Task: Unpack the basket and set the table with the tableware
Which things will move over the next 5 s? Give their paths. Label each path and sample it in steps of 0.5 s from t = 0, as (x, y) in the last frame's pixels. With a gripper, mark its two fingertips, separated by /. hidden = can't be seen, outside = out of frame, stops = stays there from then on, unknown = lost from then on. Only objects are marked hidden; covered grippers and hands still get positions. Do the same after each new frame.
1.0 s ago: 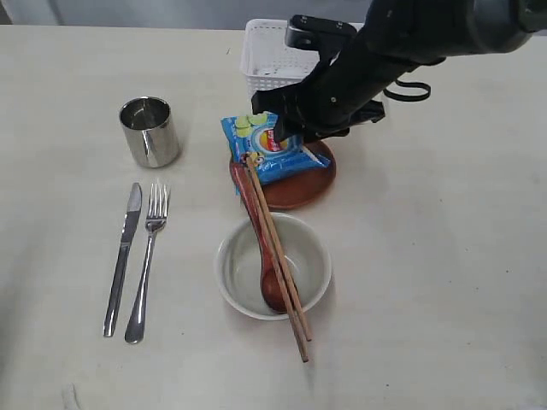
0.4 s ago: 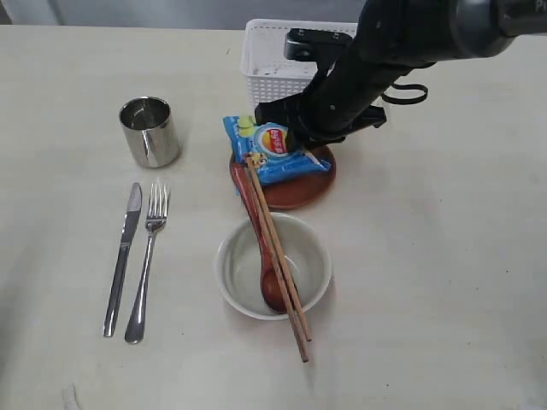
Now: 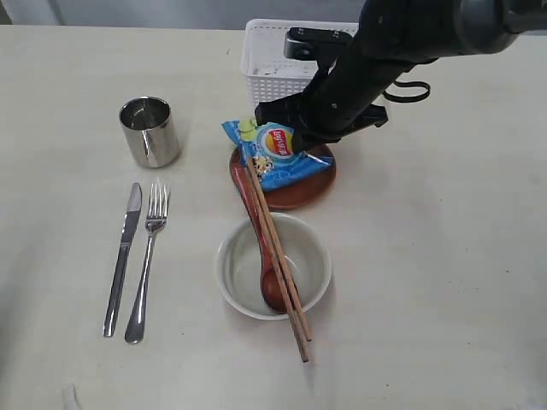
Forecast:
robot's right gripper: (295, 149)/(295, 149) (301, 148)/(301, 148) (292, 101)/(323, 99) (362, 9)/(362, 9) outside outside stops

